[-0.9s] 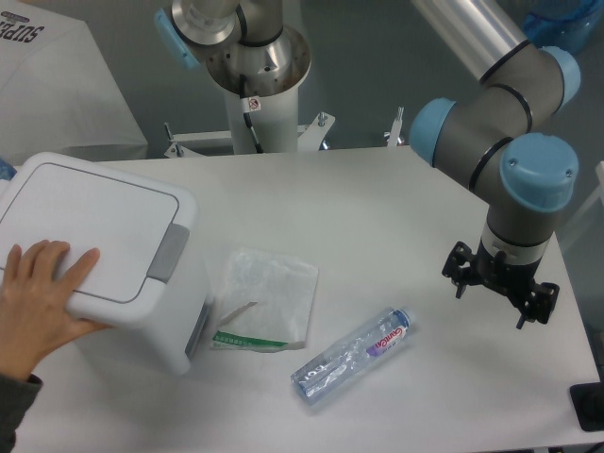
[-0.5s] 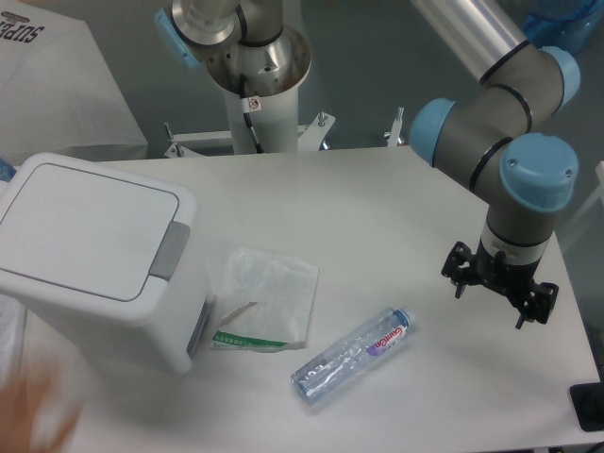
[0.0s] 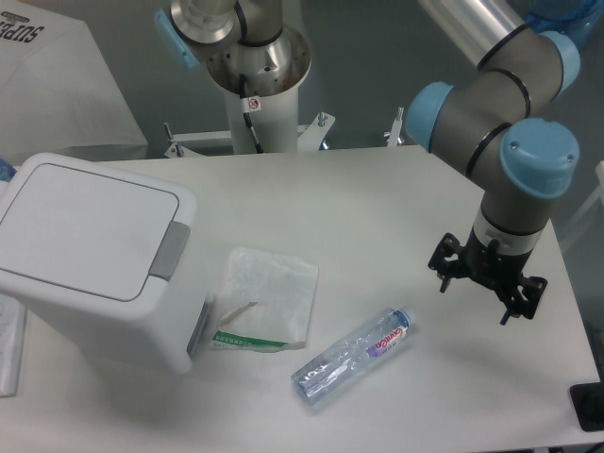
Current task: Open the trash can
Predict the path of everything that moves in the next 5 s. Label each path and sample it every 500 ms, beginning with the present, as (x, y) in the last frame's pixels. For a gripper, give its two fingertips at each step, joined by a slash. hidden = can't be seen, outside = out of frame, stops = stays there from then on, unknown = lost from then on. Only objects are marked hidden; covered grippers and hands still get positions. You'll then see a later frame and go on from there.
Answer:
white trash can lid: (87, 231) (87, 231) (87, 231) (87, 231) (87, 231) (87, 231) (87, 231) (87, 231) (79, 225) (17, 176) (13, 177)
gripper: (506, 318)/(449, 289) (481, 320)/(424, 292) (476, 319)/(416, 300) (410, 331)/(345, 315) (328, 313)/(258, 292) (265, 288)/(194, 265) (253, 278)/(185, 256) (241, 280)/(173, 257) (243, 284)/(176, 260) (243, 284)/(177, 261) (263, 284)/(193, 261)

